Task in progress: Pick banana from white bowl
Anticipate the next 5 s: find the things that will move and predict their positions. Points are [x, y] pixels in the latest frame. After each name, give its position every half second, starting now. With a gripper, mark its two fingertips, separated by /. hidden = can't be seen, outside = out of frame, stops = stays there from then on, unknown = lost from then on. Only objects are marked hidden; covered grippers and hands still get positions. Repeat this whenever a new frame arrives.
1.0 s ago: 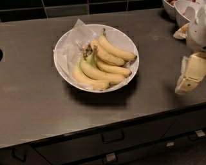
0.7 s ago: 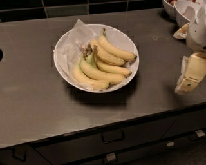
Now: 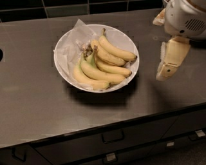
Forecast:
robot gripper: [160, 79]/[154, 23] [149, 73]/[142, 22] [138, 70]/[132, 24] [127, 68]/[124, 27] [118, 68]/[118, 30] [122, 64]/[122, 30] [128, 59]/[127, 32] [129, 58]/[128, 37] [127, 62]/[125, 42] [125, 63]/[124, 44] [126, 63]/[125, 44]

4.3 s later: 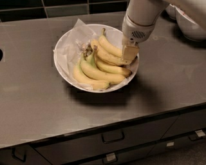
yellow banana: [115, 50] [115, 50] [115, 50] [115, 50] [115, 50] [115, 49] [116, 49] [116, 48] [116, 44] [123, 41] [127, 37]
robot gripper: [124, 63]/[123, 44] [126, 63]/[124, 44] [127, 63]/[126, 44] [128, 64]/[127, 45] [128, 65]/[127, 46] [129, 63]/[128, 51] [129, 62]/[128, 53] [129, 59]/[129, 50] [129, 51]/[129, 42] [134, 44]/[131, 35] [136, 38]/[133, 30]

